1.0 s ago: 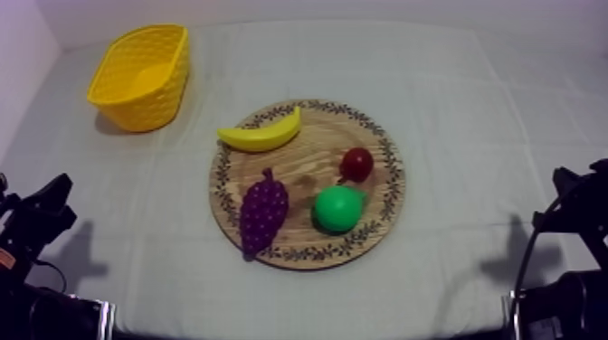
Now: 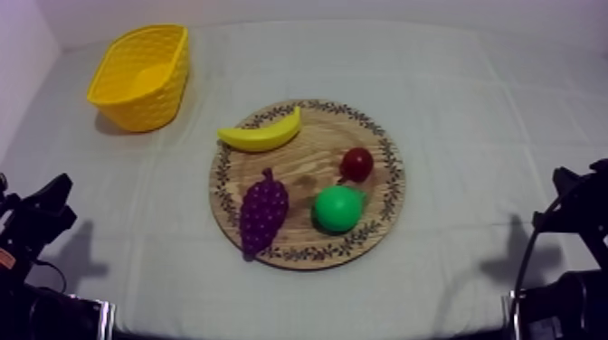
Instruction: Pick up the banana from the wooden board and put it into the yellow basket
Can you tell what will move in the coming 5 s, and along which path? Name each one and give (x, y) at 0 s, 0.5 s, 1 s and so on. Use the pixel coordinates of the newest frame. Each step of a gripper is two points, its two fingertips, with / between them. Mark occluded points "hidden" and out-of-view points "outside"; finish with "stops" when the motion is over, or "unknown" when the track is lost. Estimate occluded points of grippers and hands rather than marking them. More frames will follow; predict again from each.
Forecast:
robot's left gripper: (69, 180)/(69, 180) (69, 180)/(69, 180) (69, 177)/(69, 177) (72, 126)/(72, 126) (135, 59)/(135, 59) (214, 46)/(214, 46) (221, 79)/(221, 80) (220, 107)/(220, 108) (221, 102)/(241, 138) (229, 112)/(246, 145) (241, 121)/(254, 152)

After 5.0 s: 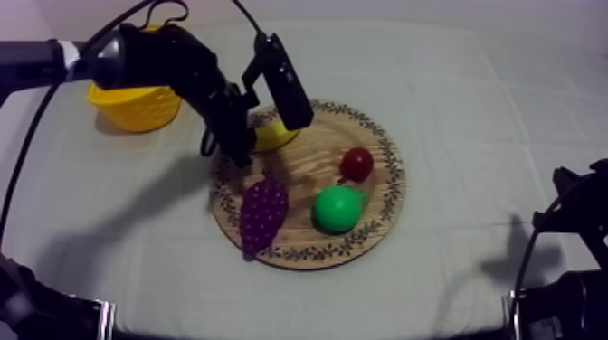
yellow banana: (263, 136) (266, 130) (269, 124) (250, 58) (162, 33) (143, 50) (141, 78) (141, 89) stops
robot's left gripper: (241, 121)/(254, 152) (255, 121)/(266, 150) (265, 130)/(274, 149) (245, 66)/(257, 83) (158, 12)/(174, 21) (140, 59)/(156, 64) (139, 71)/(157, 76) (141, 64)/(154, 68) (140, 82)/(140, 82) (82, 163)/(82, 163) (63, 181)/(64, 181)

